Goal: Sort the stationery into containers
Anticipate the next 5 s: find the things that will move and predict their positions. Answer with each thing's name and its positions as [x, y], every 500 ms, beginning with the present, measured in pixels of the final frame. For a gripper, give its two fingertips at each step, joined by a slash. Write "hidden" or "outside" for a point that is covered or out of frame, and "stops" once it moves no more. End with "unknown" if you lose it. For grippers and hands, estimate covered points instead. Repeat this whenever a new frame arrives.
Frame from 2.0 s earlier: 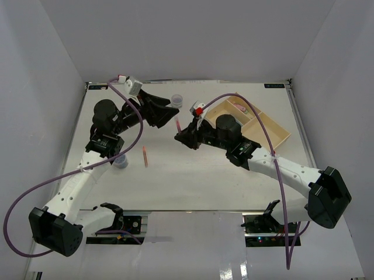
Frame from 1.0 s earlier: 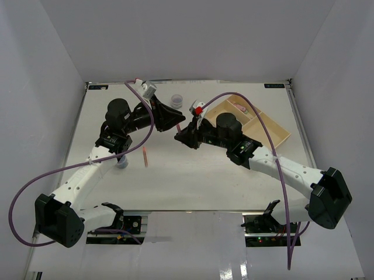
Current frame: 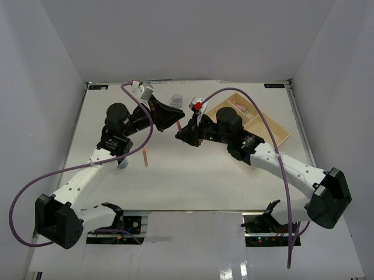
pink highlighter: [179, 127] [181, 125] [183, 124] [184, 124] [186, 123] [184, 122] [184, 121] [184, 120] [184, 118] [185, 116] [189, 125]
robot's left gripper: [184, 113]/[185, 114] [185, 111]/[186, 113] [186, 110]/[188, 111] [188, 110]/[189, 111] [189, 110]/[190, 112] [188, 108]/[190, 109] [187, 107]/[189, 109] [188, 106]/[189, 108] [187, 106]/[188, 107] [189, 97]/[191, 98] [193, 109]/[194, 110]
robot's right gripper: [176, 134]/[177, 132] [178, 131]/[179, 129] [179, 129]/[180, 128] [181, 129]/[182, 127] [182, 129]/[183, 127] [179, 125]/[180, 124] [179, 124]/[180, 123] [179, 123]/[180, 121] [179, 123]/[180, 122] [181, 116]/[182, 115] [184, 129]/[185, 127]

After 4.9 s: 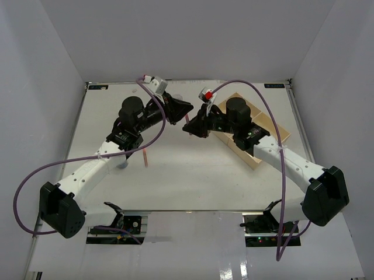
pink highlighter: [188, 123] [190, 131] [194, 134] [197, 132] [204, 132] [222, 109] [230, 116] [236, 123] hidden hidden hidden
robot's left gripper: [192, 106]/[193, 107] [194, 114]/[195, 116] [196, 117]/[197, 118] [194, 120]/[199, 123] [184, 113]/[195, 118] [145, 123]/[162, 122] [136, 128]/[154, 127] [134, 135]/[152, 132] [137, 154]/[152, 149] [142, 164]/[151, 161] [143, 166]/[149, 164]
robot's right gripper: [183, 126]/[184, 124] [185, 134]/[186, 133] [189, 138]/[190, 137] [190, 134]/[191, 133] [198, 136]/[200, 135] [222, 113]/[224, 112] [222, 120]/[228, 117] [219, 113]/[234, 104] [213, 140]/[227, 132] [212, 146]/[226, 138] [211, 147]/[225, 139]

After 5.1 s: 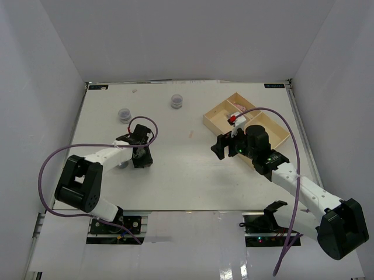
orange highlighter: hidden hidden [172, 136] [189, 133] [192, 134] [193, 135] [193, 134] [191, 134] [190, 133] [189, 132] [175, 129]
robot's left gripper: [143, 166]/[149, 164] [147, 164]/[149, 164] [168, 150]/[170, 150] [185, 143]/[186, 144] [189, 144]/[189, 146] [190, 144]/[190, 146] [189, 141]/[192, 149] [193, 137]/[197, 145] [196, 141]/[197, 142] [195, 141]/[196, 142] [173, 134]/[175, 135]
robot's right gripper: [211, 147]/[225, 139] [211, 148]/[225, 140] [206, 149]/[218, 140] [198, 137]/[206, 127] [194, 133]/[199, 127] [192, 132]/[194, 130] [192, 131]/[192, 130] [189, 132]/[189, 131] [187, 132]/[188, 131] [187, 135]/[192, 127] [195, 130]/[207, 122]

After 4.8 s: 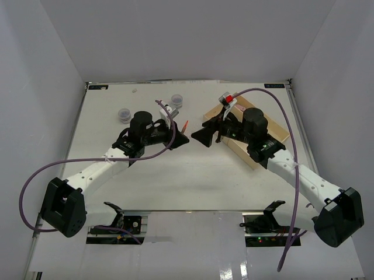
orange highlighter: [183, 131] [166, 127] [151, 125] [152, 125] [153, 125] [155, 126] [161, 125] [171, 121] [178, 118] stops
translucent orange cap: [191, 134] [191, 134] [191, 134] [191, 134] [191, 134] [191, 134] hidden hidden [191, 95] [182, 100] [179, 104]
robot's left gripper: [187, 138]/[189, 140] [161, 131]/[162, 131] [154, 132]/[156, 132] [155, 132]/[157, 132] [156, 133]/[158, 133] [157, 133]/[159, 133] [167, 136]/[168, 137] [184, 119]/[185, 121] [185, 126]/[186, 127] stops
robot's right gripper: [192, 134]/[202, 124] [189, 128]/[205, 123] [179, 130]/[195, 127] [185, 131]/[196, 130] [189, 132]/[195, 131] [192, 132]/[193, 132] [195, 124]/[197, 124] [197, 93]/[198, 92] [191, 94]/[192, 93] [180, 100]/[181, 99] [179, 103]/[180, 102]

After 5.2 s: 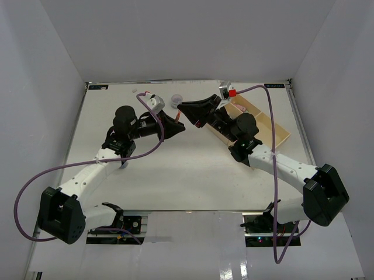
translucent orange cap: [179, 105] [179, 104] [180, 103] [179, 103] [179, 103] [179, 103] [179, 106] [180, 108] [180, 109] [182, 113] hidden
robot's right gripper: [179, 103]/[180, 102] [179, 102]/[180, 101] [180, 101]/[181, 100] [179, 101]/[180, 100] [179, 102]/[180, 101] [178, 103]/[179, 102] [177, 104]/[178, 102] [175, 111]/[178, 107] [185, 120]/[195, 105] [188, 112]/[203, 99] [173, 108]/[186, 100]

